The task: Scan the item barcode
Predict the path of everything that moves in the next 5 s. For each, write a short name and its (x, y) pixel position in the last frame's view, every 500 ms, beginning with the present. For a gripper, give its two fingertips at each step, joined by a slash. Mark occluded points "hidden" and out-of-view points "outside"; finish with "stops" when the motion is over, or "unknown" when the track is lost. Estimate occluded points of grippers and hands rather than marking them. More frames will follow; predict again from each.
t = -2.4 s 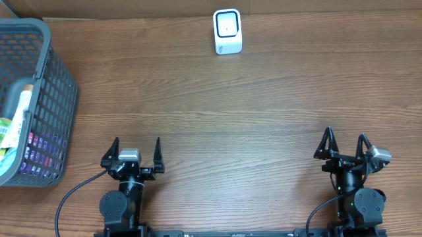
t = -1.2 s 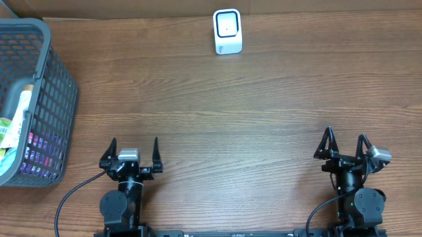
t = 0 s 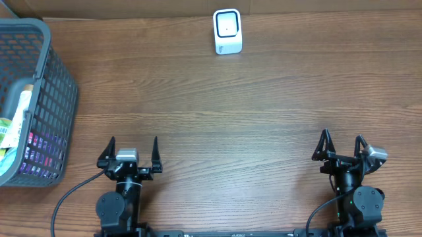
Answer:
white tube with gold cap: (18, 118) hidden hidden hidden hidden (18, 118) (18, 118) (18, 118) (18, 117) (8, 102) (64, 75)
robot's left gripper: (116, 137)/(153, 138) (112, 112)/(152, 116) (109, 70)/(150, 75) (100, 64)/(143, 69) outside/(36, 59) outside outside (7, 106)/(35, 93) (30, 107)/(30, 107) outside (22, 18)/(22, 18)
robot's right gripper: (325, 131)/(358, 137) (328, 133)/(362, 134) (328, 118)/(365, 119) (307, 83)/(343, 85) (295, 86)/(328, 89) stops

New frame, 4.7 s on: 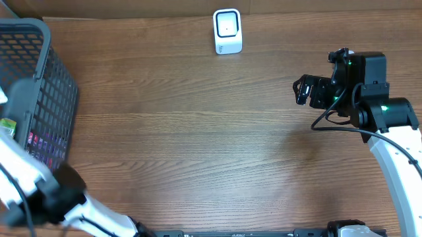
white tube with gold cap: (1, 92) (105, 64) (194, 100) (218, 114) (227, 118) stops
robot's left gripper: outside (106, 32)/(106, 32) (205, 83)/(205, 83) (218, 109)/(218, 109) (214, 99)/(233, 96) (104, 36)/(137, 18) outside (1, 155)/(14, 124) (27, 156)/(41, 127) stops

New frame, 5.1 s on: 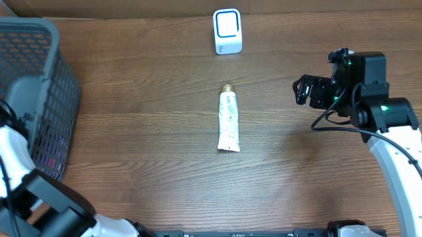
purple packet: (41, 153) (41, 153) (41, 153) (41, 153) (41, 153) (41, 153) (41, 153) (41, 153) (25, 140) (1, 100) (52, 73)
robot's left gripper: (27, 159)/(41, 130) outside (16, 157)/(25, 125) (30, 152)/(36, 139) (24, 139)/(24, 139) outside (27, 160)/(41, 133) (38, 167)/(50, 145) (34, 149)/(34, 149) outside (41, 21)/(42, 21)

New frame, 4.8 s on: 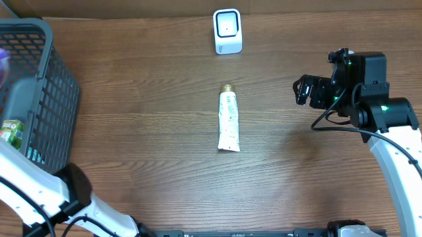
purple packet: (1, 67) (128, 83) (188, 112) (193, 122) stops
teal wipes packet: (17, 161) (17, 161) (17, 161) (17, 161) (17, 161) (17, 161) (17, 161) (17, 161) (17, 161) hidden (13, 142)
robot's left gripper: outside (155, 55)/(156, 55) (191, 115)/(194, 114) (177, 81)/(196, 79) (22, 65)/(49, 45) outside/(2, 113) (9, 162)/(19, 140) (3, 166)/(15, 139) (16, 171)/(28, 146) (29, 167)/(31, 161) (12, 142)/(12, 142)

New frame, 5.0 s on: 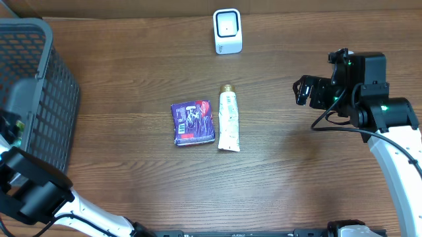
teal wipes packet: (13, 142) hidden hidden (240, 123) (240, 118) (249, 120) (260, 123) (264, 124) stops
robot's left gripper: (12, 142)/(12, 142) (7, 68)/(7, 68) (179, 71)/(179, 71) (244, 126)/(247, 126) (227, 83)/(245, 86) (104, 36)/(122, 28) (14, 81)/(27, 68) outside/(8, 99) outside outside/(13, 113) outside/(21, 121)

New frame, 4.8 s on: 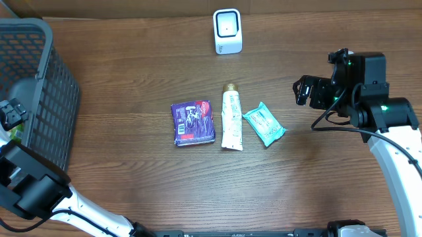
green and yellow pouch: (9, 143) hidden hidden hidden (19, 87) (60, 80) (115, 83) (155, 111) (163, 116) stops
robot's left gripper: outside/(18, 119) outside/(31, 127) (3, 140)/(29, 131) (17, 132)/(18, 132) (23, 85)/(23, 85) outside (120, 73)/(120, 73) (155, 114)/(164, 110) (137, 94)/(168, 84) (105, 77)/(148, 75) (98, 84)/(143, 85)

